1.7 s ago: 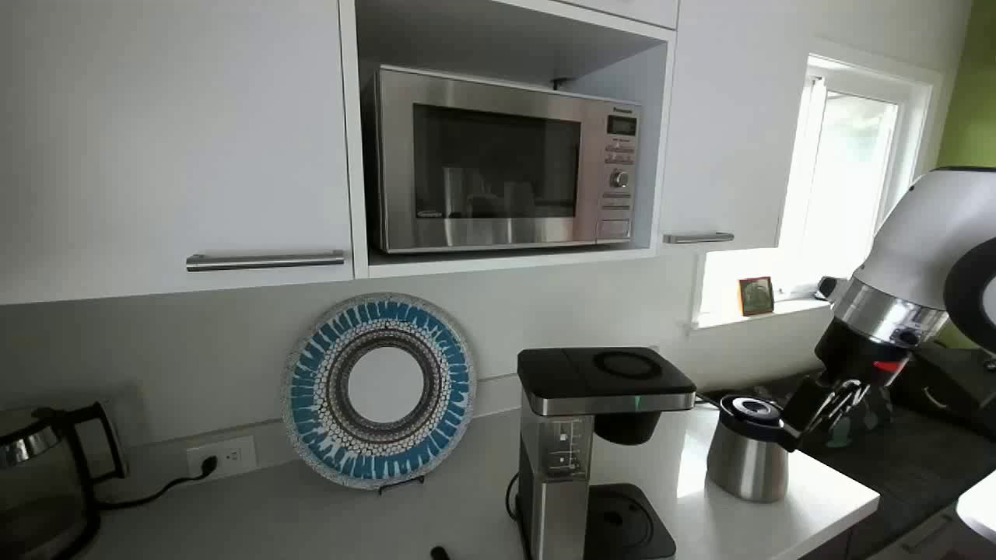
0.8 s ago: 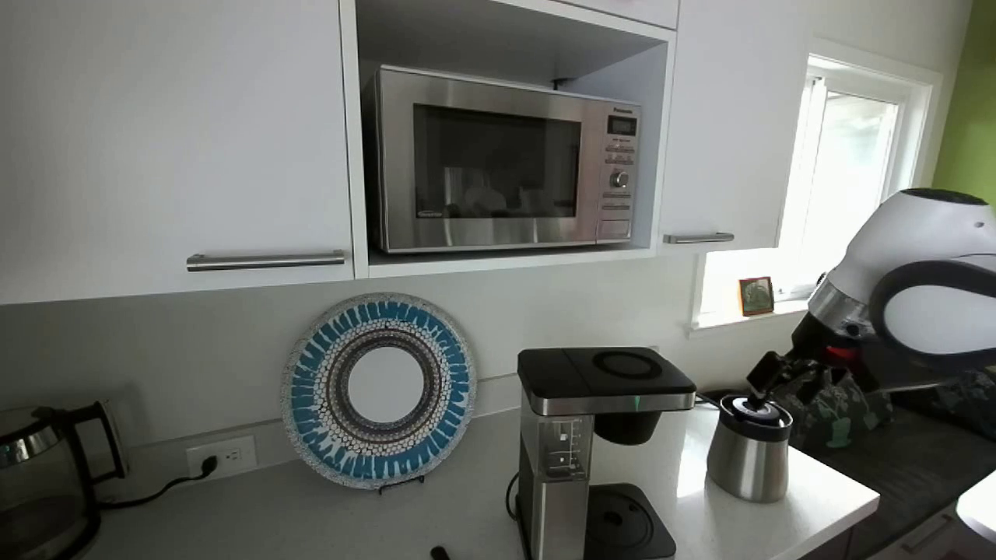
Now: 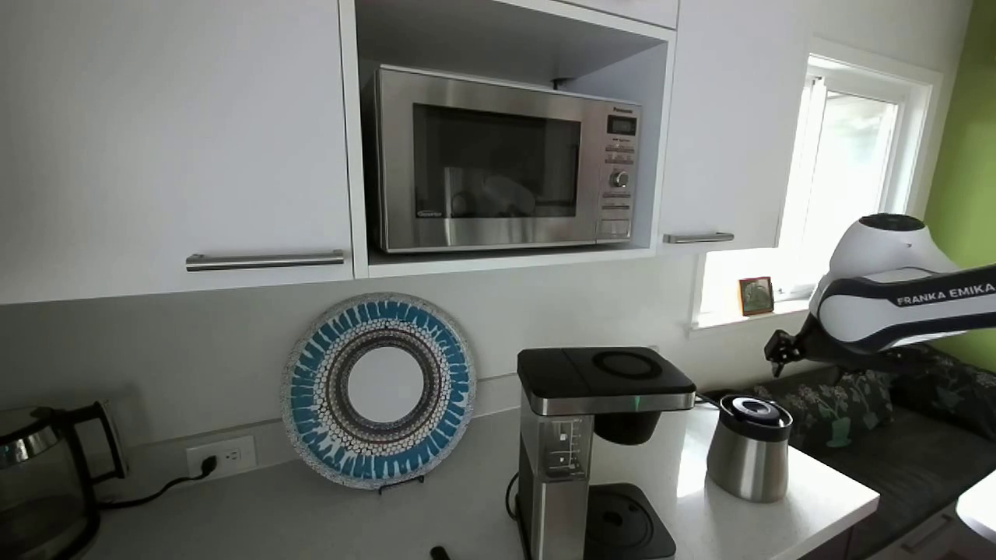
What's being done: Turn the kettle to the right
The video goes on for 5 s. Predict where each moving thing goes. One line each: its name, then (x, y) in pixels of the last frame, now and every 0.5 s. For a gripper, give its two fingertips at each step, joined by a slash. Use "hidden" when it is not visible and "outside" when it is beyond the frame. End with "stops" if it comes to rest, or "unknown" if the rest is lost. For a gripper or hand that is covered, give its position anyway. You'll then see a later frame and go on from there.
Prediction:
gripper: (829, 382)/(777, 375) (836, 386)/(782, 376) (855, 404)/(801, 389) (837, 404)/(789, 385) (818, 412)/(773, 392) (802, 418)/(759, 398) (804, 415)/(763, 396) (804, 419)/(764, 401) (788, 417)/(770, 409) (784, 416)/(770, 409) (780, 417)/(767, 409)

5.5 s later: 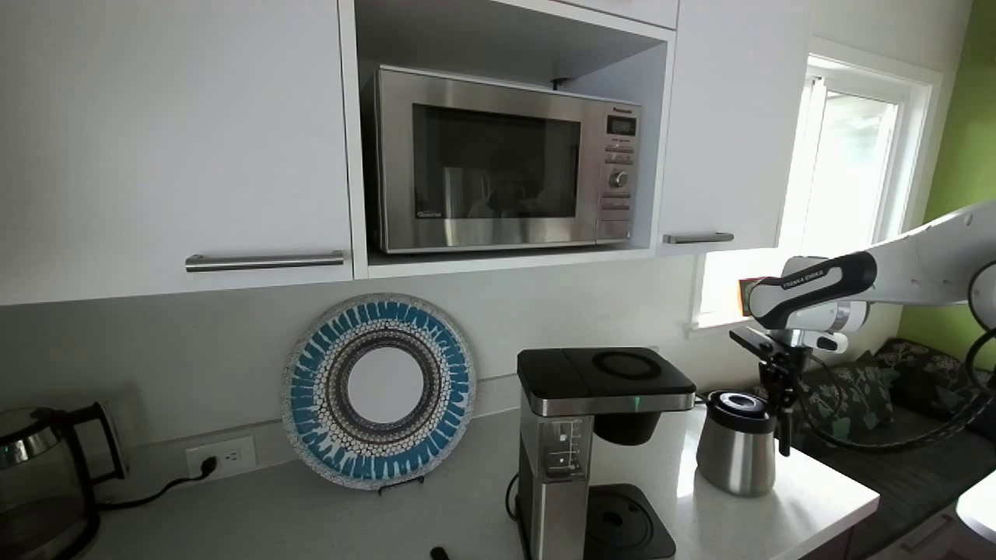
gripper: (782, 419)/(772, 411) (788, 426)/(782, 418) (790, 428)/(787, 420) (791, 428)/(790, 421) (790, 431)/(793, 424) (783, 434)/(790, 428) (772, 432)/(787, 423) (790, 415)/(795, 395) (824, 402)/(805, 379) (835, 399)/(806, 375) (836, 388)/(799, 364)

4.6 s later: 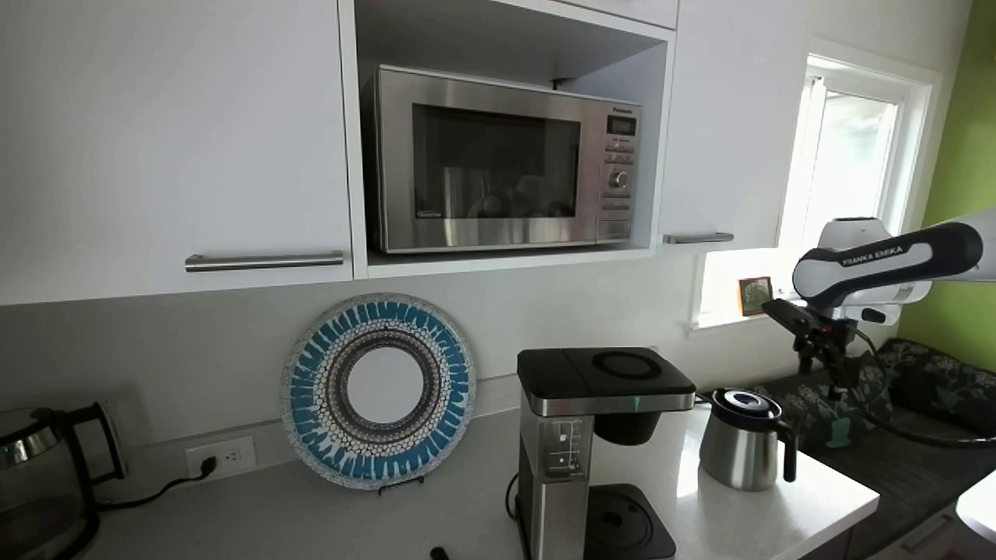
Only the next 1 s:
gripper: (834, 399)/(806, 375) (839, 382)/(798, 359) (837, 365)/(788, 343)

